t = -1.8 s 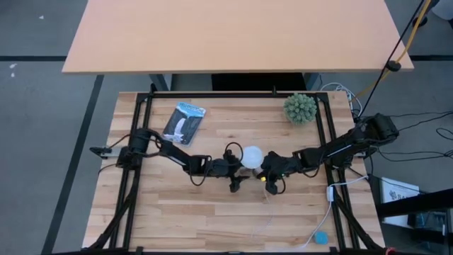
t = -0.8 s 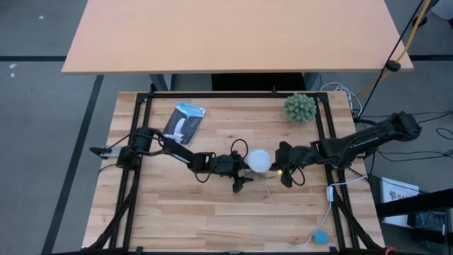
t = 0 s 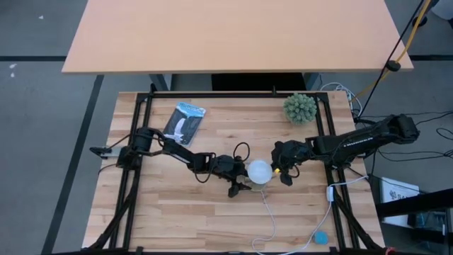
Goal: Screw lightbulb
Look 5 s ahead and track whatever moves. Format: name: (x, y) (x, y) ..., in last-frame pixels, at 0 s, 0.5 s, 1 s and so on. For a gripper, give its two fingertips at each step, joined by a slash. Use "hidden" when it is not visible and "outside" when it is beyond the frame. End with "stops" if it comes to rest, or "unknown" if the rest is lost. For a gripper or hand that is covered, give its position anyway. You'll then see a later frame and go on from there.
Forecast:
white light bulb: (260, 172) (260, 172) (258, 171) (257, 167) (256, 161) (256, 160) (255, 160) (250, 159) stops
round wooden lamp base with white cord: (255, 181) (255, 181) (254, 181) (254, 178) (252, 172) (250, 171) (249, 171) stops
robot's left gripper: (249, 180)/(248, 192) (249, 180)/(248, 192) (249, 178)/(250, 190) (249, 173)/(252, 184) (248, 163)/(253, 173) (247, 163)/(252, 173) (247, 164)/(251, 175) (242, 163)/(246, 175) (227, 157)/(231, 169) (218, 153)/(222, 166) (219, 166)/(217, 179)
robot's right gripper: (267, 170)/(267, 170) (264, 177)/(263, 169) (260, 178)/(259, 168) (256, 178)/(255, 171) (255, 169)/(255, 162) (255, 171)/(255, 163) (259, 171)/(260, 162) (262, 170)/(264, 161) (263, 170)/(264, 161) (258, 169)/(260, 160) (262, 172)/(263, 163)

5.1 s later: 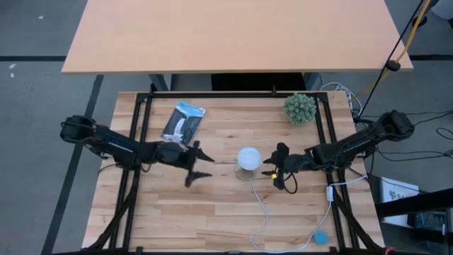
robot's left gripper: (216, 163)/(214, 176) (203, 159)/(201, 171) (204, 156)/(202, 169) (204, 155)/(202, 168) (204, 151)/(203, 164) (203, 155)/(203, 160) (203, 160)/(203, 160) (212, 164)/(212, 164) (221, 159)/(221, 159) (223, 152)/(223, 152) (233, 160)/(233, 160)
robot's right gripper: (262, 172)/(264, 163) (267, 171)/(268, 163) (269, 169)/(270, 161) (268, 168)/(268, 160) (268, 164)/(269, 159) (268, 162)/(268, 162) (268, 162)/(268, 162) (268, 162)/(268, 161) (269, 165)/(269, 165) (271, 173)/(271, 173) (271, 175)/(271, 175)

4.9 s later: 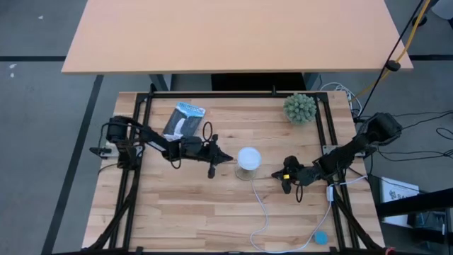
robot's left gripper: (233, 158)/(233, 159) (233, 162)/(233, 162) (233, 159)/(233, 159) (233, 157)/(233, 157) (233, 154)/(233, 154) (232, 152)/(232, 152) (232, 157)/(232, 157) (235, 158)/(235, 158) (241, 154)/(241, 154) (246, 156)/(246, 156) (246, 159)/(246, 159)
robot's right gripper: (272, 175)/(272, 175) (271, 176)/(271, 176) (271, 173)/(271, 173) (271, 174)/(271, 174) (271, 174)/(271, 174) (271, 174)/(271, 174) (271, 172)/(271, 172) (259, 171)/(259, 171) (255, 171)/(255, 171) (253, 176)/(253, 176) (250, 170)/(250, 170)

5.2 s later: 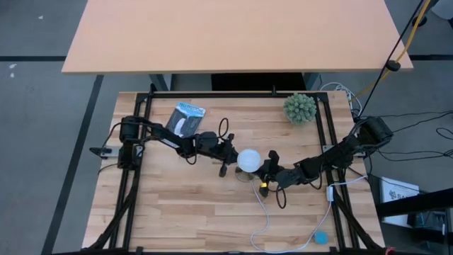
robot's left gripper: (246, 160)/(246, 160) (245, 163)/(245, 163) (243, 169)/(243, 169) (243, 164)/(243, 164) (244, 162)/(244, 162) stops
robot's right gripper: (250, 169)/(250, 169) (251, 166)/(251, 166) (253, 162)/(253, 162) (256, 161)/(256, 161) (255, 170)/(255, 170) (252, 179)/(254, 174) (251, 172)/(256, 162) (245, 169)/(250, 159) (243, 165)/(248, 157) (243, 161)/(247, 154) (243, 159)/(246, 153)

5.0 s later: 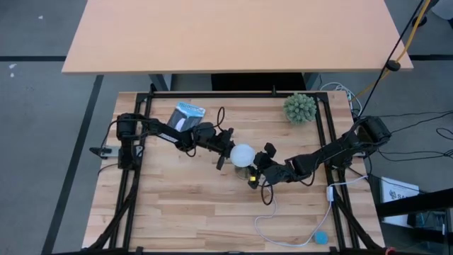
white light bulb: (242, 156) (254, 145) (273, 149) (277, 152) stops
robot's left gripper: (245, 160)/(245, 160) (243, 159)/(243, 159) (243, 156)/(243, 156) (244, 155)/(244, 155) (240, 153)/(240, 153) (239, 156)/(239, 156) (225, 148)/(225, 148) (202, 148)/(202, 148) (184, 149)/(184, 149) (180, 150)/(180, 150) (180, 139)/(180, 139)
robot's right gripper: (243, 159)/(246, 153) (253, 150)/(257, 145) (275, 160)/(279, 156) (280, 162)/(285, 159) (279, 159)/(284, 156) (278, 159)/(284, 154) (284, 154)/(288, 150) (283, 152)/(284, 152) (279, 159)/(279, 159) stops

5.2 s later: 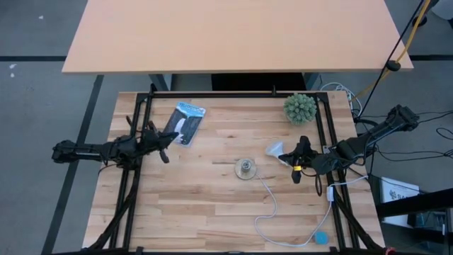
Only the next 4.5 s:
robot's right gripper: (279, 157)/(279, 157) (279, 156)/(279, 156) (273, 153)/(273, 153) (279, 154)/(279, 154) (290, 149)/(290, 149) (287, 149)/(287, 149) (286, 154)/(286, 154) stops

